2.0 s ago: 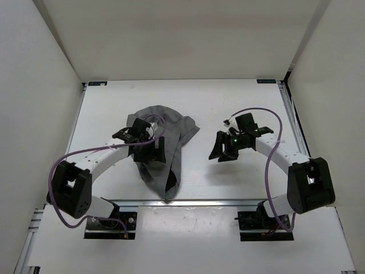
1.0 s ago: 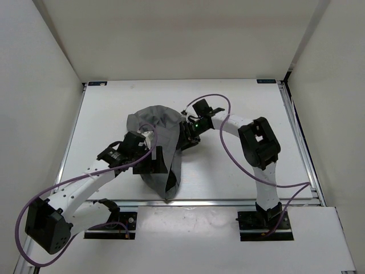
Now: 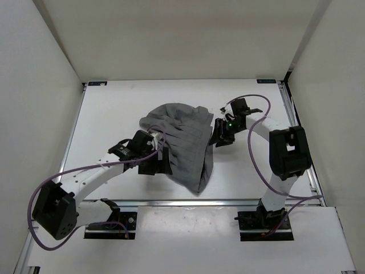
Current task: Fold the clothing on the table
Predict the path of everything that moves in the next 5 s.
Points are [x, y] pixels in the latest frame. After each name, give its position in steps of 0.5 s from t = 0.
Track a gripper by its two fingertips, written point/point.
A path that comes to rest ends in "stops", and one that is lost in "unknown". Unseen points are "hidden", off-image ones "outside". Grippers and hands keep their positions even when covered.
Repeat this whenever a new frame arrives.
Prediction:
grey pleated skirt: [185, 142] [185, 142] [184, 143] [183, 143] [183, 143] [184, 143] [187, 141] [206, 134] [199, 127] [172, 124] [188, 146]
robot's left gripper: [155, 173]/[171, 173] [162, 170]/[178, 171] [157, 172]/[174, 172] [157, 174]/[173, 173] [157, 174]/[174, 173] [155, 173]/[172, 173] [157, 171]/[173, 171] [155, 172]/[171, 171] [150, 170]/[165, 168] [146, 173]/[162, 171] [152, 175]/[167, 173]
robot's right gripper: [209, 144]/[215, 146] [211, 119]/[216, 119] [203, 127]/[207, 127] [205, 127]/[210, 127] [202, 126]/[207, 126] [197, 135]/[197, 135] [187, 122]/[187, 122] [235, 99]/[235, 99] [169, 123]/[169, 123] [229, 106]/[229, 106] [239, 155]/[239, 155]

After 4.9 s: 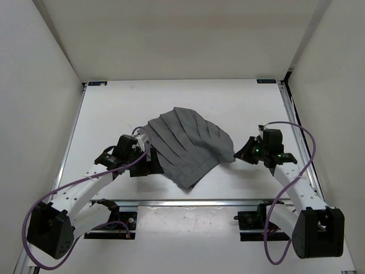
grey pleated skirt: [188, 146] [188, 146] [188, 146] [188, 147] [189, 148] [190, 146] [194, 144] [196, 141] [194, 138] stops
robot's left gripper: [148, 174]/[163, 172] [160, 179]/[172, 177] [167, 178]/[179, 173] [176, 180]/[176, 179] [167, 180]/[176, 175] [172, 179]/[176, 177] [164, 156]/[164, 156] [154, 158]/[169, 154] [143, 156]/[161, 159] [120, 133]/[136, 140] [130, 132]/[130, 132]
robot's right gripper: [235, 155]/[235, 155] [240, 157]/[240, 157] [242, 156]/[242, 156] [245, 157]/[245, 157] [245, 157]/[245, 157] [244, 158]/[244, 158] [237, 168]/[237, 168] [232, 177]/[232, 177] [234, 165]/[234, 165] [235, 158]/[235, 158] [236, 157]/[236, 157]

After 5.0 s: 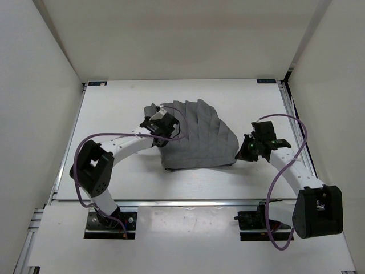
grey pleated skirt: [194, 136] [194, 136] [194, 136] [194, 137] [196, 130] [198, 115] [183, 132] [158, 158] [159, 155] [170, 144] [182, 128]
robot's left gripper: [133, 132]/[133, 132] [140, 146]/[147, 147] [151, 164]/[167, 159] [159, 167]/[170, 161] [166, 161]/[166, 161] [165, 105]/[165, 105] [156, 131]/[156, 131] [126, 108]/[126, 108] [152, 123]/[152, 123] [186, 96]/[186, 96] [191, 65]/[191, 65]
robot's right gripper: [236, 157]/[236, 157] [238, 157]/[238, 157] [239, 159]/[239, 159] [238, 161]/[238, 161] [240, 160]/[240, 160] [243, 110]/[243, 110] [227, 144]/[227, 144] [244, 124]/[244, 124] [232, 135]/[233, 135] [238, 139]/[238, 139] [237, 141]/[237, 141]

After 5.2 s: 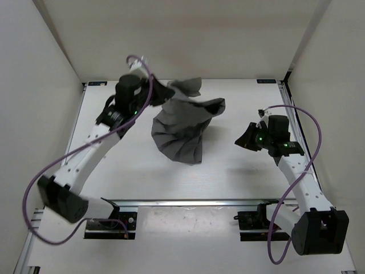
grey pleated skirt: [184, 123] [166, 150] [165, 151] [165, 152] [174, 151] [183, 150] [182, 151] [183, 151] stops
robot's left gripper: [173, 90]/[173, 90] [140, 167]/[140, 167] [141, 179]/[150, 173] [141, 175]/[150, 169] [140, 174]/[148, 168] [139, 173]/[147, 167] [140, 173]/[148, 167] [141, 174]/[149, 168] [152, 190]/[159, 184] [161, 173]/[170, 167] [163, 178]/[172, 173]
robot's right gripper: [236, 142]/[237, 142] [224, 148]/[228, 150] [213, 158]/[217, 159] [209, 161]/[214, 161] [207, 165]/[207, 165] [224, 149]/[224, 149] [200, 122]/[200, 122] [233, 172]/[233, 172] [237, 161]/[237, 161] [233, 163]/[233, 163] [237, 161]/[237, 161]

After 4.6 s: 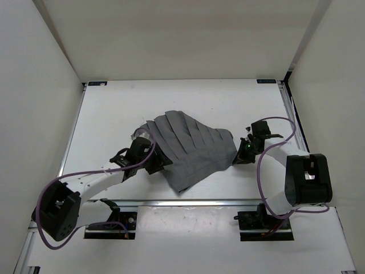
grey pleated skirt: [185, 150] [186, 150] [187, 139] [189, 124] [196, 127] [199, 140] [203, 140] [205, 79] [195, 149] [194, 152] [194, 140]
robot's left gripper: [163, 167]/[172, 162] [163, 182]/[172, 176] [179, 181]/[180, 180] [162, 133]/[162, 133] [167, 139]/[167, 139] [147, 109]/[147, 109] [168, 113]/[168, 113] [163, 87]/[163, 87] [161, 179]/[161, 179] [162, 187]/[162, 187] [160, 140]/[160, 140]
robot's right gripper: [234, 162]/[234, 162] [237, 162]/[237, 162] [238, 162]/[238, 162] [231, 135]/[231, 135] [231, 132]/[231, 132] [235, 125]/[235, 125] [240, 112]/[240, 112] [249, 89]/[249, 89] [232, 174]/[232, 174] [226, 189]/[226, 189] [230, 147]/[230, 147]

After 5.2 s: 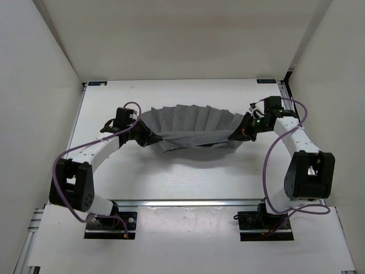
grey pleated skirt: [192, 127] [194, 119] [187, 136] [185, 132] [185, 131] [185, 131] [185, 131] [185, 133] [184, 131] [179, 142] [176, 149]
robot's left gripper: [161, 139]/[161, 139] [163, 134]/[163, 134] [155, 140]/[155, 140] [145, 128]/[151, 120] [160, 117]/[167, 111] [147, 124]/[158, 120] [145, 132]/[156, 130] [151, 142]/[152, 142] [153, 136]/[153, 136] [152, 155]/[152, 155] [155, 170]/[155, 170]
robot's right gripper: [230, 138]/[230, 138] [230, 130]/[230, 130] [228, 138]/[228, 138] [223, 109]/[230, 115] [215, 114]/[217, 114] [210, 130]/[212, 130] [216, 129]/[219, 130] [223, 126]/[225, 127] [221, 127]/[224, 128] [220, 128]/[223, 129] [203, 129]/[206, 130]

